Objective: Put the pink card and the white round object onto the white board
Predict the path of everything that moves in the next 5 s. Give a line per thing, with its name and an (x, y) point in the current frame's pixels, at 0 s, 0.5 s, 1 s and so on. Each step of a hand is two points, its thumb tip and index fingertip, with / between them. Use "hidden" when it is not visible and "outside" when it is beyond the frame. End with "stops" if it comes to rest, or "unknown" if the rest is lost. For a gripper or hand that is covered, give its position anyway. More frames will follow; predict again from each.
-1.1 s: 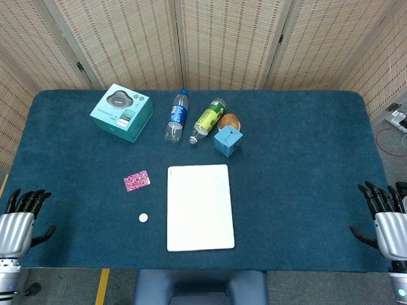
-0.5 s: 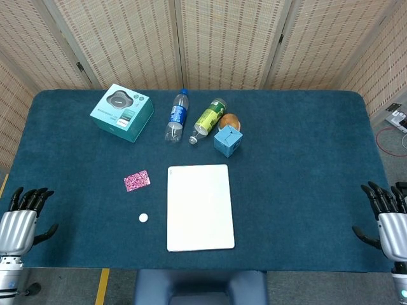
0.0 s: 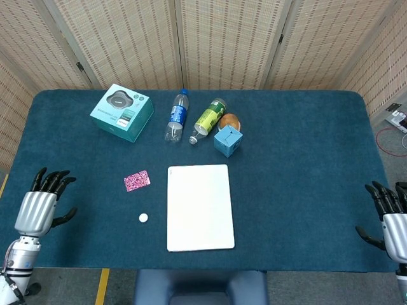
pink patterned card: (137, 180) (137, 180) (137, 180) (137, 180) (137, 180) (137, 181) (138, 182) (140, 183) (157, 187) (186, 197) (189, 200)
left robot hand: (76, 208)/(76, 179) (109, 194)/(113, 166) (129, 190)/(133, 164) (138, 194)/(141, 167) (137, 193)/(141, 169) (137, 192)/(140, 171) (138, 192)/(142, 172) (141, 192)/(145, 173) (155, 194)/(161, 176) (184, 202)/(193, 187) (181, 207)/(192, 187)
right robot hand: (356, 227)/(365, 186) (358, 227)/(368, 185) (360, 227)/(369, 185) (361, 228)/(371, 185) (363, 228)/(373, 186) (365, 229)/(375, 187) (365, 229)/(376, 187) (365, 229)/(375, 186) (366, 229)/(378, 188) (369, 231)/(382, 189) (368, 231)/(381, 189)

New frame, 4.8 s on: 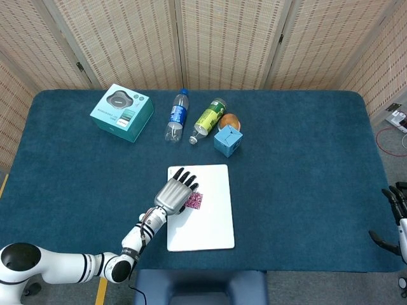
small white disc: (143, 218) hidden hidden (143, 218) (143, 218) (143, 218) (145, 219) (153, 213) (171, 202) (191, 199) (193, 200)
left robot hand: (186, 205)/(198, 185) (173, 210)/(184, 190) (150, 220)/(162, 203) (144, 222)/(154, 206) (140, 223)/(149, 208) (140, 223)/(148, 209) (141, 223)/(149, 209) (149, 217)/(157, 203) (168, 206)/(176, 192) (187, 204)/(195, 189) (189, 205)/(198, 187)
right robot hand: (369, 231)/(382, 189) (366, 231)/(378, 189) (362, 230)/(373, 187) (362, 230)/(373, 188) (362, 231)/(373, 188) (362, 231)/(373, 189) (362, 231)/(373, 189) (363, 231)/(374, 189) (365, 231)/(377, 189) (369, 231)/(382, 189) (370, 231)/(383, 189)

